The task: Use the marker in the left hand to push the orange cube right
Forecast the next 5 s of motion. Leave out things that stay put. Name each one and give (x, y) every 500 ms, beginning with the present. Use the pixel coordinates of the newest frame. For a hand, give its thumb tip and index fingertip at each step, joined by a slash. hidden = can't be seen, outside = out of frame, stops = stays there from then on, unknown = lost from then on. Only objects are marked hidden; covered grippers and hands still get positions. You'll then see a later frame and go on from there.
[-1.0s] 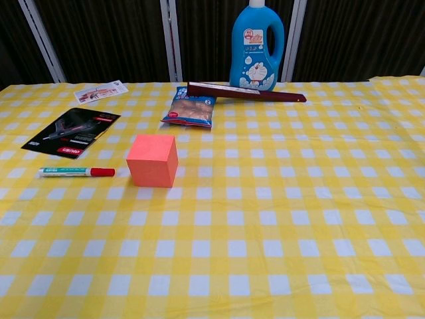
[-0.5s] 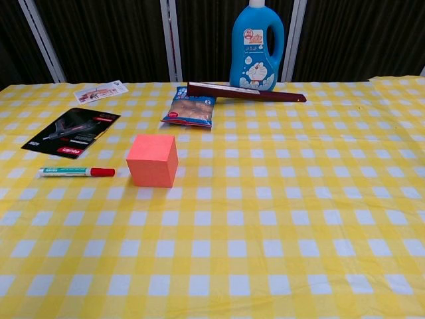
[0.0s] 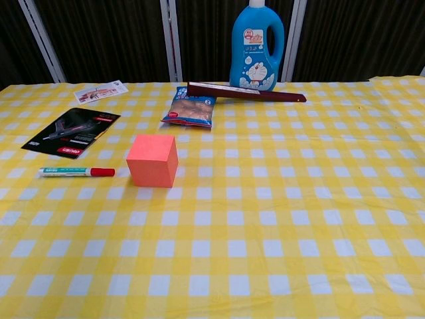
marker with red cap: (77, 172) (77, 172) (77, 172) (78, 171) (83, 167) (99, 160) (132, 167) (148, 167) (155, 173) (191, 175) (223, 183)
orange cube: (153, 161) (153, 161) (153, 161) (153, 161) (153, 161) (158, 162) (184, 166) (208, 171) (218, 173) (251, 175) (284, 179)
left robot hand: outside (5, 144)/(9, 122) (45, 161)/(53, 128) (66, 174)/(71, 156) (76, 174)/(80, 165) (93, 167)/(96, 158) (123, 174)/(126, 165) (139, 174)/(142, 164) (146, 179)/(149, 170) (181, 182)/(185, 172) (211, 191)/(213, 181)

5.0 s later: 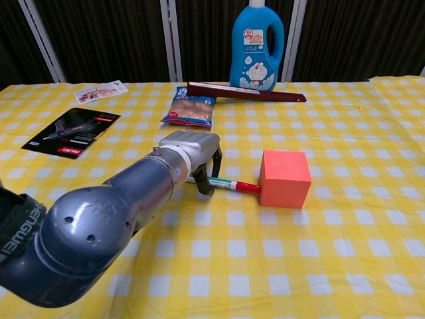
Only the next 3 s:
marker with red cap: (223, 183) (226, 176) (245, 179) (251, 177) (180, 154) (101, 143) (74, 150)
orange cube: (284, 179) (287, 179) (303, 181) (318, 182) stops
left robot hand: (211, 191)/(213, 181) (212, 183)/(215, 173) (228, 185)/(231, 175) (234, 183)/(237, 173) (169, 161)/(172, 150) (93, 149)/(97, 138) (66, 157)/(69, 145)

